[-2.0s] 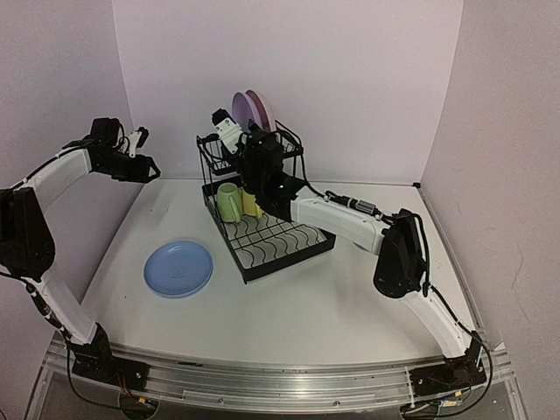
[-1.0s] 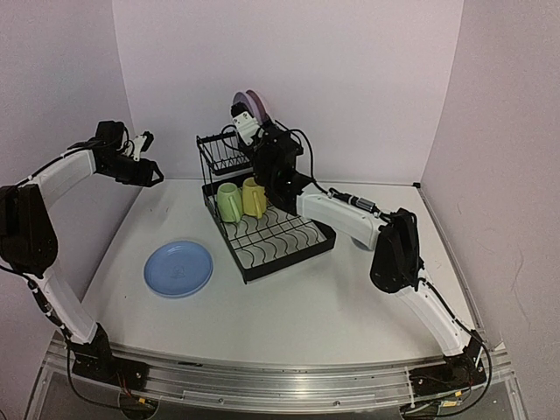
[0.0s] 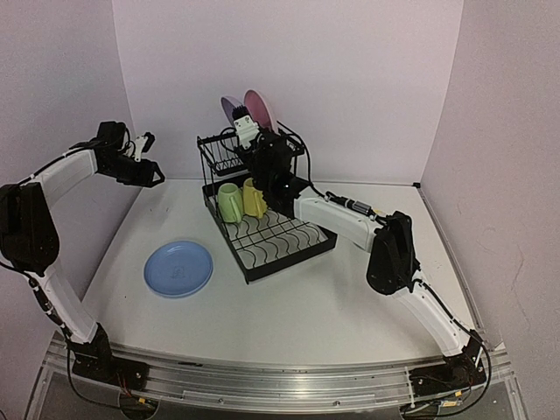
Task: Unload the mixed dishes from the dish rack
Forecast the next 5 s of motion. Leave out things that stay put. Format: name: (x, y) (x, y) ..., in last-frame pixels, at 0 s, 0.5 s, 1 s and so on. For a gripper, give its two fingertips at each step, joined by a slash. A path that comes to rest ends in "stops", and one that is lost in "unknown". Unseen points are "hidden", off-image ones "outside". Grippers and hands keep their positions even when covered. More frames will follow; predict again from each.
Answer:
purple plate: (240, 124) (242, 117) (231, 116) (221, 113) (205, 137) (194, 171) (184, 187) (165, 221) (168, 253) (174, 261) (176, 264)
robot's left gripper: (148, 179)/(163, 180) (148, 174)/(163, 176) (148, 163)/(164, 165) (154, 110)/(169, 119) (172, 87)/(184, 107) (173, 132)/(178, 144) (173, 149)/(174, 150) (142, 206)/(143, 206) (147, 239)/(148, 239) (151, 251)/(152, 251) (143, 253)/(152, 254)
robot's right gripper: (254, 128)/(258, 126) (263, 120)/(266, 119) (263, 112)/(264, 112) (260, 95)/(261, 94) (237, 130)/(238, 130) (229, 149)/(229, 149) (227, 156)/(228, 156) (220, 161)/(245, 151) (228, 154)/(254, 145) stops

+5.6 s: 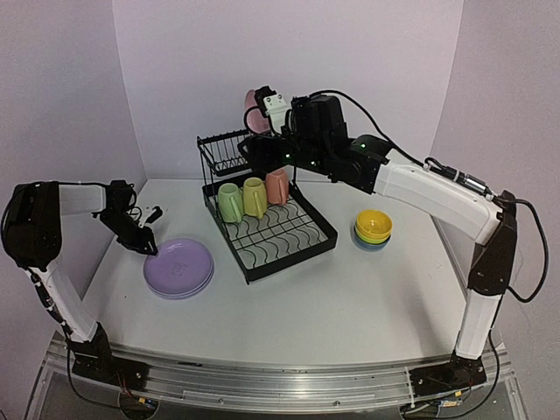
pink plate: (262, 121) (262, 121) (262, 121) (260, 121) (252, 117) (243, 111) (227, 135) (203, 181) (195, 199) (182, 213) (169, 228)
robot's left gripper: (150, 251)/(156, 253) (146, 234)/(156, 237) (142, 198)/(156, 203) (144, 193)/(157, 199) (145, 190)/(158, 196) (146, 186)/(159, 192) (143, 142)/(157, 155) (158, 121)/(168, 142) (171, 167)/(175, 178) (171, 176)/(172, 177) (151, 210)/(152, 211)
robot's right gripper: (240, 147)/(268, 137) (282, 101)/(310, 97) (256, 118)/(280, 108) (262, 120)/(277, 113) (276, 111)/(279, 109) (272, 99)/(273, 99) (281, 89)/(282, 89) (240, 151)/(240, 151) (227, 172)/(227, 172) (225, 180)/(225, 179) (216, 199)/(236, 188)

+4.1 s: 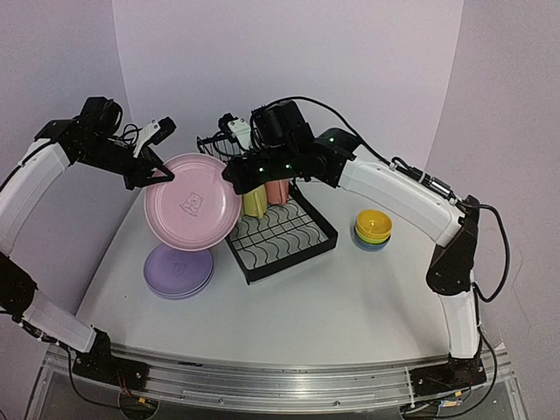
pink plate: (193, 202) (178, 216) (170, 235) (173, 259) (175, 264) stops
robot's left gripper: (171, 174)/(173, 178) (171, 180)/(172, 181) (152, 225)/(153, 226) (151, 246)/(152, 246) (153, 252)/(154, 251) (154, 251)/(155, 251) (143, 250)/(154, 250) (150, 249)/(155, 250) (150, 250)/(154, 251) (145, 238)/(155, 240) (146, 210)/(160, 216)
robot's right gripper: (225, 175)/(226, 175) (225, 183)/(226, 182) (216, 199)/(236, 188) (218, 201)/(237, 190) (218, 199)/(237, 188) (216, 200)/(235, 188) (212, 202)/(230, 190) (214, 209)/(232, 197) (224, 209)/(243, 197) (281, 209)/(297, 206) (262, 205)/(276, 201)

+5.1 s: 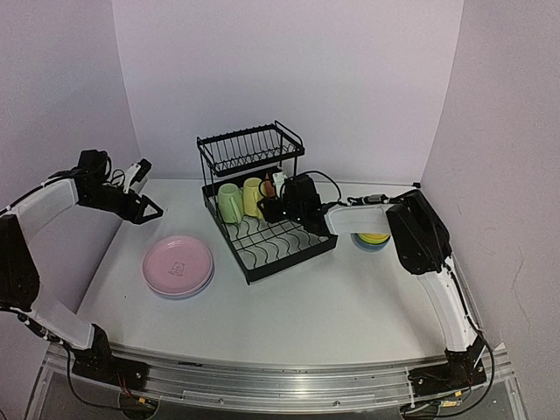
yellow mug: (255, 198) (254, 195) (253, 194) (256, 194) (266, 202) (275, 206) (279, 200) (281, 197) (281, 193) (277, 193) (265, 214)
robot's left gripper: (146, 205)/(161, 213) (149, 204)/(163, 213) (150, 205)/(164, 214) (150, 206)/(164, 215) (153, 198)/(165, 211) (181, 194)/(189, 220) (235, 196)/(239, 229) (256, 183)/(260, 206) (264, 181)/(267, 196) (266, 177)/(266, 179) (259, 195)/(259, 198)
robot's right gripper: (260, 204)/(274, 201) (256, 203)/(267, 200) (256, 202)/(264, 200) (261, 203)/(263, 202) (272, 211)/(274, 211) (277, 214)/(279, 216) (283, 203)/(285, 206) (287, 199)/(289, 202) (285, 198)/(287, 201) (283, 197)/(285, 200) (281, 200)/(287, 217)

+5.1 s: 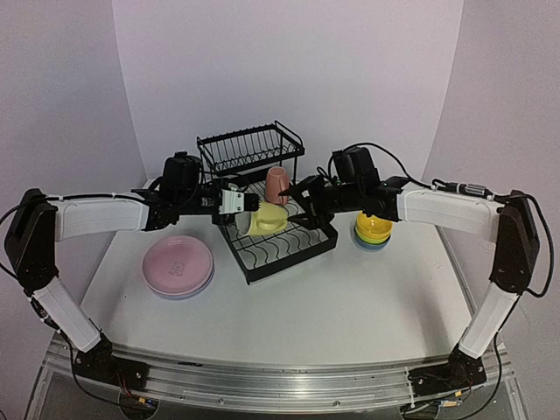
yellow mug: (263, 219) (233, 242) (220, 296) (221, 302) stops
green mug: (230, 203) (230, 203) (230, 203) (230, 203) (230, 203) (230, 203) (230, 203) (230, 203) (231, 202) (236, 205) (249, 215)
robot's left gripper: (257, 202)/(257, 204) (232, 225)/(231, 227) (212, 288)/(212, 290) (216, 286)/(216, 289) (222, 269)/(225, 290) (188, 203)/(197, 225) (152, 200)/(171, 205) (152, 202)/(172, 205) (154, 202)/(173, 206) (158, 201)/(176, 208) (172, 194)/(185, 213)
robot's right gripper: (282, 195)/(289, 217) (296, 183)/(313, 210) (309, 191)/(333, 213) (314, 192)/(339, 213) (314, 193)/(340, 210) (274, 195)/(297, 192) (232, 213)/(250, 205) (234, 216)/(247, 211) (237, 214)/(242, 213) (241, 216)/(243, 216) (256, 226)/(259, 226)

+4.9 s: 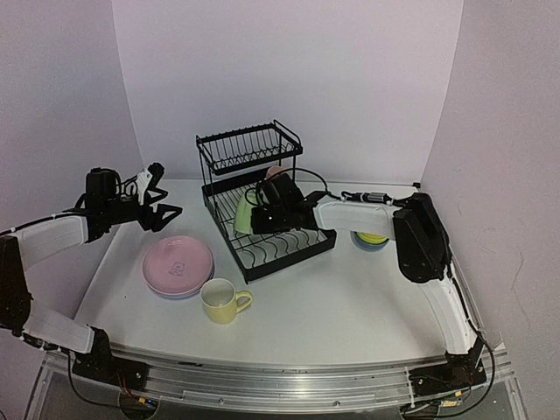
green mug: (248, 214) (256, 218) (258, 197) (258, 195) (258, 188) (255, 189) (253, 208) (251, 215) (229, 205) (162, 232) (115, 262)
robot's left gripper: (166, 194)/(180, 210) (201, 191)/(210, 220) (227, 202)/(232, 229) (232, 185)/(238, 205) (238, 188)/(239, 192) (235, 180)/(235, 182) (238, 196)/(238, 198) (238, 202)/(238, 204) (218, 188)/(218, 190) (148, 221)/(148, 222) (100, 251)/(101, 251)
robot's right gripper: (254, 225)/(256, 224) (259, 226)/(262, 228) (262, 205)/(264, 208) (262, 204)/(264, 206) (261, 202)/(263, 204) (258, 196)/(259, 199) (259, 207)/(267, 218) (263, 187)/(282, 213) (272, 183)/(297, 203) (276, 186)/(305, 198) (272, 186)/(301, 192)

